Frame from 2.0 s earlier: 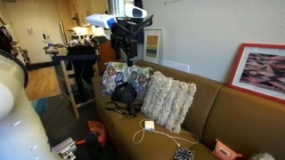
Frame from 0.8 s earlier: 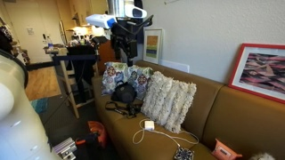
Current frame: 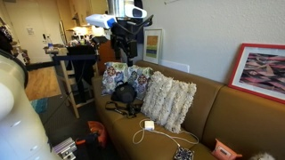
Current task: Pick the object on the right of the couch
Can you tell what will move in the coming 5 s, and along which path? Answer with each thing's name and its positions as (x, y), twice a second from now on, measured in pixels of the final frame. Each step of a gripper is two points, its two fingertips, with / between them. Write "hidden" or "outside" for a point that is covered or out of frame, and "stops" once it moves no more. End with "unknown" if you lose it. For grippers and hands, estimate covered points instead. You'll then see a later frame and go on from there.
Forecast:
gripper: (131, 65)/(119, 60) (131, 65)/(119, 60) (131, 65)/(119, 60) (131, 65)/(119, 60) (131, 65)/(119, 60) (131, 65)/(119, 60) (131, 65)/(119, 60) (131, 65)/(119, 60) (131, 65)/(119, 60) (124, 24)/(115, 24) outside

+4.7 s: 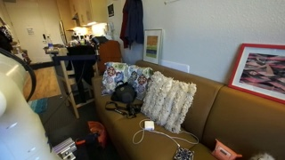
gripper: outside outside outside outside/(194, 0) (197, 47)/(189, 44) (197, 83)/(190, 76) (197, 108)/(192, 98) (197, 129)/(193, 116) (206, 148)/(206, 130) (204, 142)/(204, 123) (216, 158)/(219, 140)

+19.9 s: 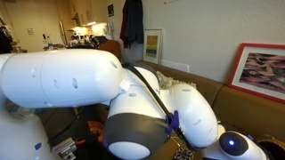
dark round basket with brown rim: (270, 149) (260, 152) (249, 154) (240, 156) hidden hidden hidden hidden hidden hidden hidden

